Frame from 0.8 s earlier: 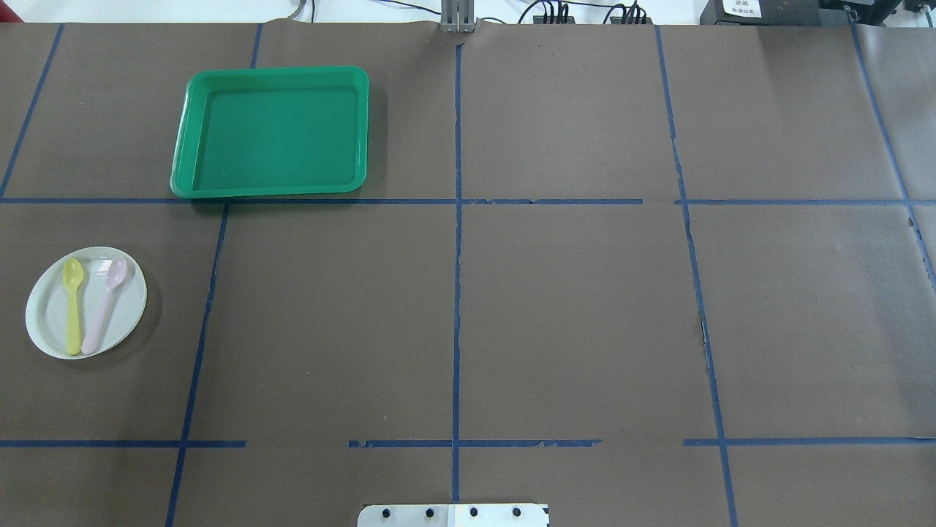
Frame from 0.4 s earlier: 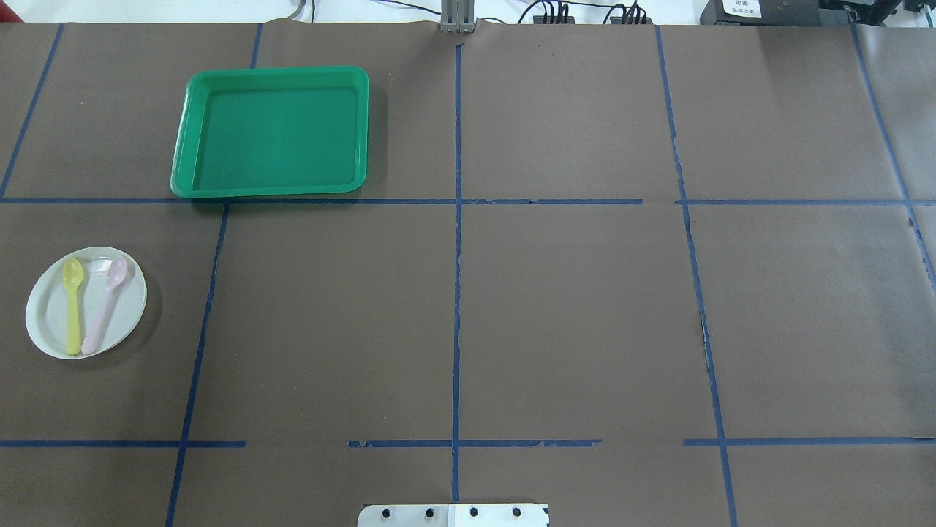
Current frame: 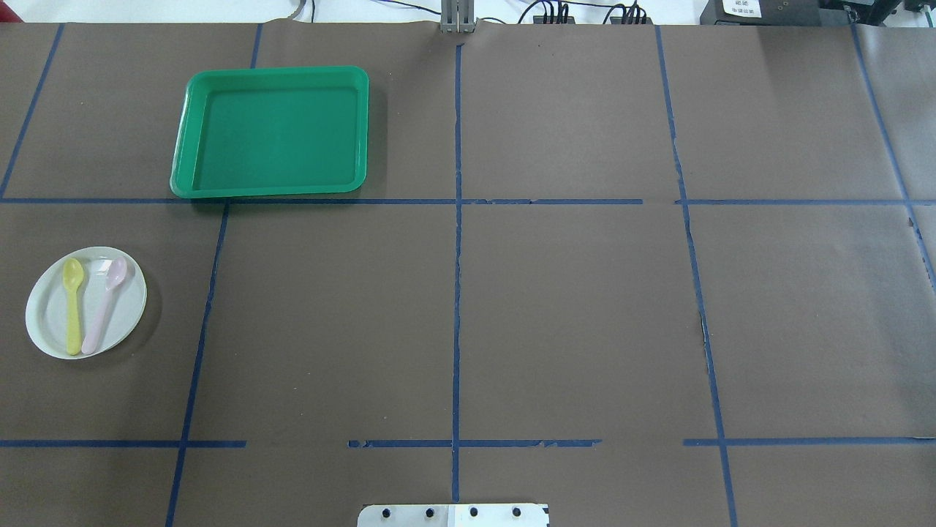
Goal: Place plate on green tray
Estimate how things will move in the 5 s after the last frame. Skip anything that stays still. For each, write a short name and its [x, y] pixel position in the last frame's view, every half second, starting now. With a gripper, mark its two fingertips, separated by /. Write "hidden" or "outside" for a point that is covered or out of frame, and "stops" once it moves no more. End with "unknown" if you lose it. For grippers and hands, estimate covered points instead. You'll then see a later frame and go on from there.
white plate: [86, 302] [86, 302] [86, 302] [86, 302] [86, 302] [86, 302] [86, 302] [98, 292] [114, 279] [129, 266] [186, 203]
yellow plastic spoon: [73, 302] [73, 302] [73, 302] [73, 302] [73, 302] [73, 302] [73, 302] [87, 291] [106, 277] [124, 262] [182, 199]
pink plastic spoon: [105, 303] [105, 303] [105, 303] [105, 303] [105, 303] [105, 303] [105, 303] [118, 293] [134, 281] [151, 268] [208, 204]
black robot gripper: outside outside outside outside [47, 306]/[26, 309] [48, 307]/[31, 310] [49, 307]/[37, 310] [57, 296]/[47, 299] [68, 281]/[58, 285] [78, 266]/[69, 270] [132, 202]/[124, 207]

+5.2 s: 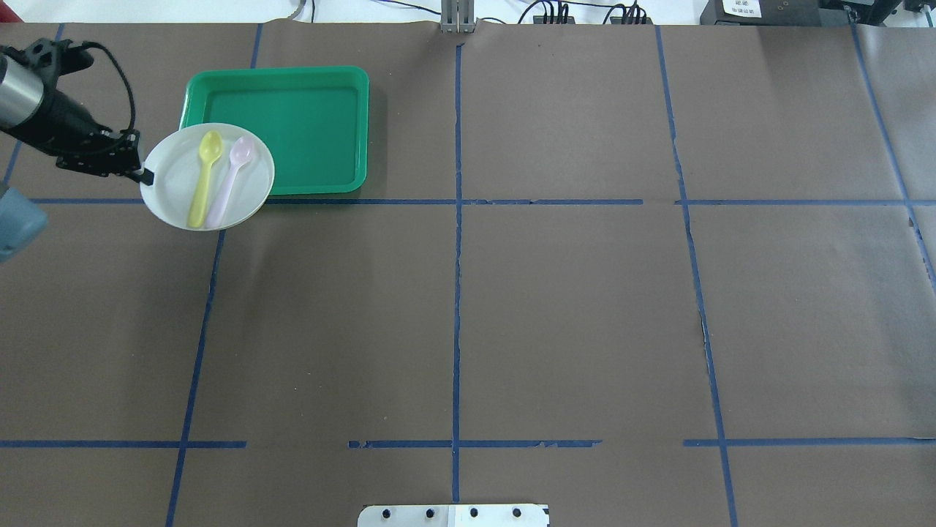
white plate: [208, 177] [253, 145] [264, 137] [269, 132] stops
yellow plastic spoon: [205, 174] [256, 143] [267, 134] [271, 129] [274, 130] stops
pink plastic spoon: [230, 179] [274, 146] [286, 136] [290, 130] stops
black robot gripper: [154, 177]/[146, 181] [203, 145]/[197, 149] [217, 140]/[210, 143] [222, 136]/[216, 139] [213, 128]/[189, 137] [203, 119]/[161, 135] [114, 129]/[56, 141] outside outside outside outside

